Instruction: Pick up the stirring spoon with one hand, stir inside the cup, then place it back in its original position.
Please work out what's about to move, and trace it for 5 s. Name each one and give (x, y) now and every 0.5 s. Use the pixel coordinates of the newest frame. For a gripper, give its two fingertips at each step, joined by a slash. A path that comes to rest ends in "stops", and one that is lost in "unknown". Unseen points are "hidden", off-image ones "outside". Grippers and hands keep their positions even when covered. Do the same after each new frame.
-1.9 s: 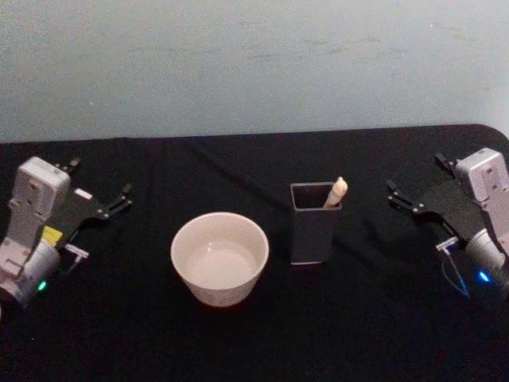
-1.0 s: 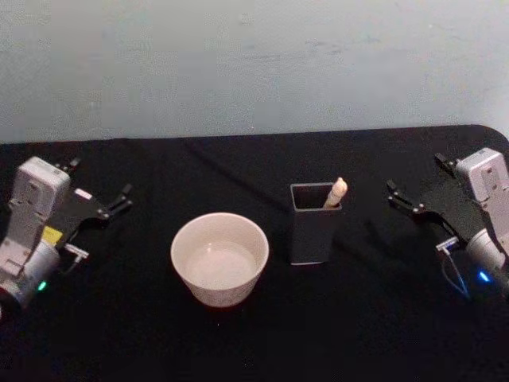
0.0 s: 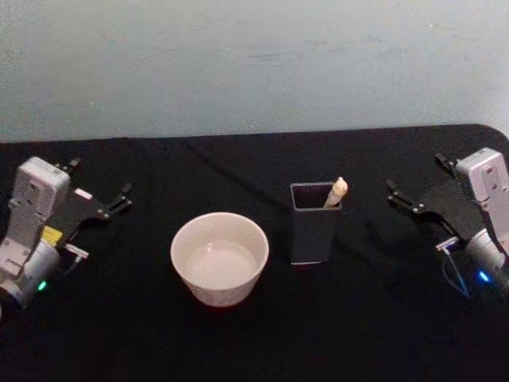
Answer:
metal spoon with cream handle: (324, 213) (324, 213) (324, 213) (324, 213) (324, 213) (324, 213) (324, 213) (324, 213) (325, 205) (325, 183) (298, 174)
robot's right gripper: (393, 185)/(439, 159) (383, 205)/(428, 180) (359, 229)/(401, 204) (332, 211)/(374, 192) (314, 196)/(355, 179) (308, 195)/(349, 177) (315, 191)/(344, 178) (326, 188)/(336, 183) (327, 181)/(336, 177) (336, 150)/(345, 145) (348, 102)/(357, 96)

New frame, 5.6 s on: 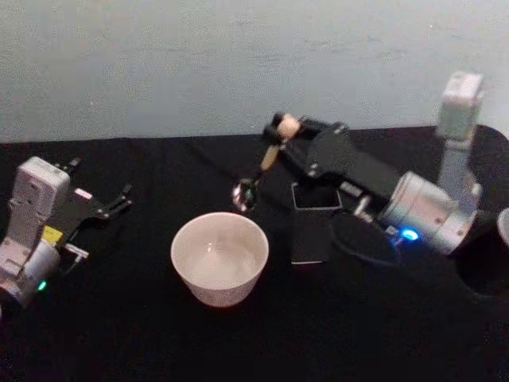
metal spoon with cream handle: (266, 164) (235, 208) (224, 221) (219, 228) (233, 234) (226, 255) (212, 241) (225, 228) (243, 232) (224, 256) (212, 242)
robot's right gripper: (268, 131)/(275, 123) (230, 182)/(237, 173) (214, 199)/(220, 189) (209, 205)/(214, 196) (226, 209)/(232, 199) (217, 236)/(222, 225) (202, 219)/(208, 209) (215, 205)/(222, 196) (234, 209)/(240, 199) (217, 238)/(222, 227) (202, 219)/(208, 210)

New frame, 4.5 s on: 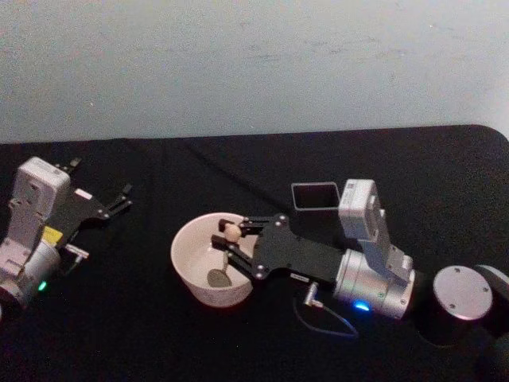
metal spoon with cream handle: (224, 256) (212, 242) (221, 230) (233, 229) (241, 242) (222, 245) (223, 235) (239, 228) (238, 250) (216, 262) (216, 234)
robot's right gripper: (217, 238)/(222, 227) (202, 219)/(208, 210) (215, 208)/(221, 199) (228, 204)/(234, 195) (236, 227)/(242, 217) (208, 239)/(213, 227) (216, 209)/(222, 199) (230, 205)/(236, 196) (243, 227)/(248, 217) (212, 246)/(217, 235) (208, 214)/(214, 205)

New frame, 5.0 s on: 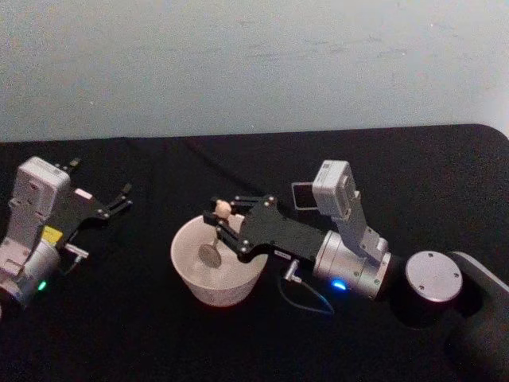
metal spoon with cream handle: (216, 234) (224, 227) (225, 225) (235, 203) (268, 158) (313, 138) (330, 147) (329, 161) (325, 175) (321, 189) (321, 201)
robot's right gripper: (208, 214)/(214, 205) (217, 205)/(224, 196) (218, 204)/(225, 195) (228, 186)/(234, 177) (266, 130)/(273, 121) (322, 103)/(330, 95) (341, 120)/(349, 113) (332, 128)/(340, 121) (322, 143)/(330, 138) (319, 160)/(326, 155) (319, 174)/(326, 169)

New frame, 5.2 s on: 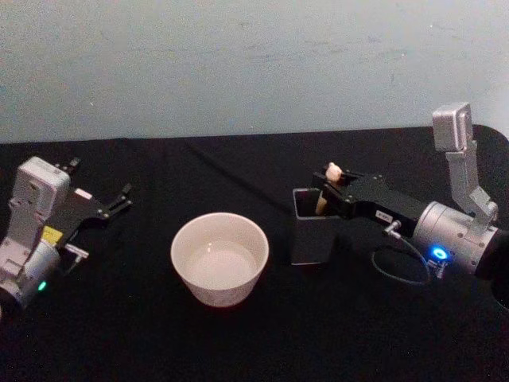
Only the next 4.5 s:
robot's right gripper: (319, 178)/(326, 173) (318, 181)/(325, 176) (317, 181)/(326, 175) (307, 185)/(332, 169) (311, 162)/(346, 140) (353, 143)/(398, 125) (348, 189)/(391, 171) stops

